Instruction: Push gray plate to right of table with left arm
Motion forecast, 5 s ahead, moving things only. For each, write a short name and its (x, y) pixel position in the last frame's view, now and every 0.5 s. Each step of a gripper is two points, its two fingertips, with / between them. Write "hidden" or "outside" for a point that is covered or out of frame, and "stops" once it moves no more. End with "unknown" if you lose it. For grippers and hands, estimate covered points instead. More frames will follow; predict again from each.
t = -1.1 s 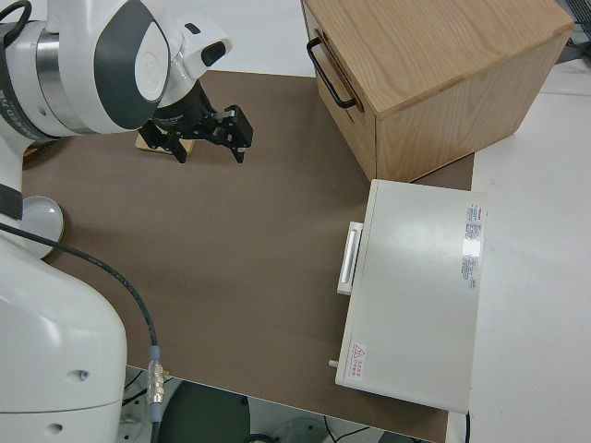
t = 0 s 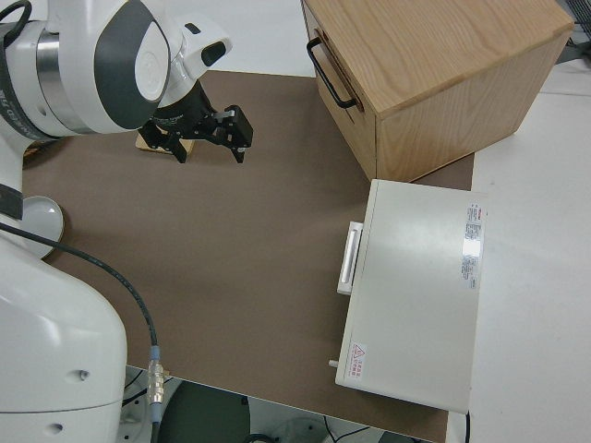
gray plate: (32, 229) (32, 229) (32, 229) (32, 229) (32, 229) (32, 229) (32, 229) (32, 229) (39, 229) (63, 231) (94, 233)
left gripper: outside outside outside outside (5, 221)/(5, 236) (7, 224)/(7, 233) (9, 226)/(9, 231) (9, 227)/(9, 231) (16, 227)/(15, 231) (39, 229)/(39, 233) (70, 232)/(69, 235)

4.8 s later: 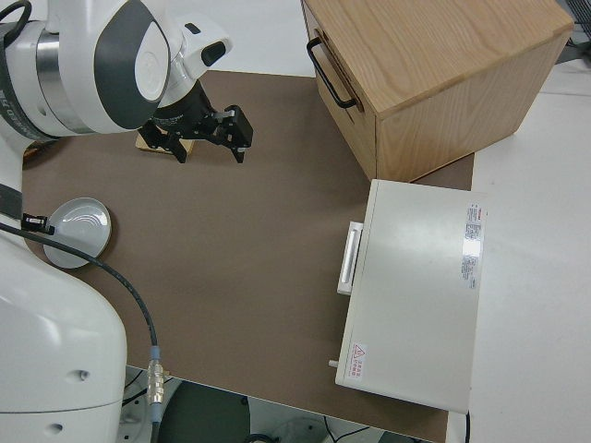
gray plate: (78, 233) (119, 234) (156, 238) (180, 245) (203, 251) (226, 257) stops
left gripper: (54, 230)/(53, 234) (94, 234)/(92, 238) (129, 240)/(127, 244) (152, 246)/(150, 250) (174, 253)/(171, 256) (195, 259)/(193, 263) (187, 251)/(183, 252) (177, 242)/(171, 241) (106, 217)/(100, 217) (32, 190)/(25, 192) outside

